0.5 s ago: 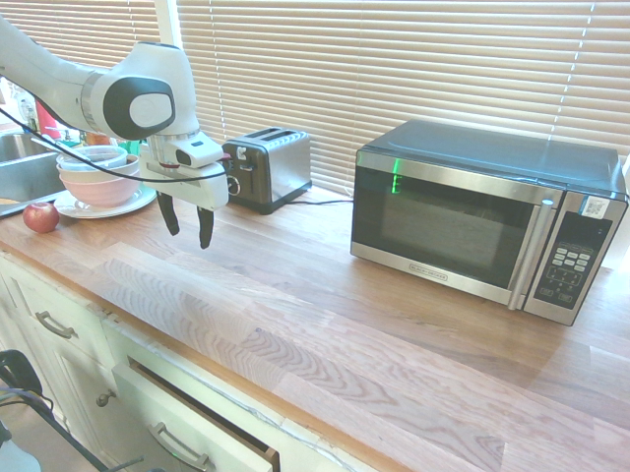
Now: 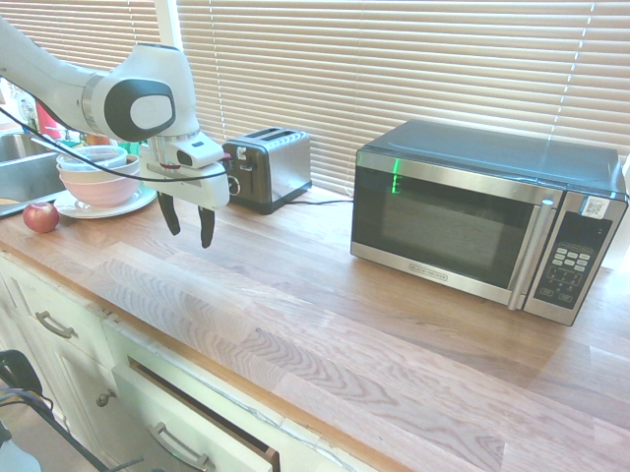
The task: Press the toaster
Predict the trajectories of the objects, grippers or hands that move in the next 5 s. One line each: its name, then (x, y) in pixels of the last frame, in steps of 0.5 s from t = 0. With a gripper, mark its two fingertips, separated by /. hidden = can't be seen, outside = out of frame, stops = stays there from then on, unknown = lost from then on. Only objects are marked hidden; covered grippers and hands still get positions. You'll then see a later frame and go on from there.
toaster lever: (246, 167) (246, 167) (246, 167) (246, 167) (247, 168) (248, 169) (248, 170) (248, 174) (249, 182) stops
robot gripper: (175, 234)/(206, 247) (193, 208)/(219, 218) (211, 181)/(233, 190) (228, 156)/(246, 163) (237, 157)/(246, 161) (244, 160)/(248, 162) (247, 166)/(251, 168) (250, 171)/(254, 173) (252, 181)/(256, 183) (251, 181)/(255, 183) (247, 179)/(251, 181)

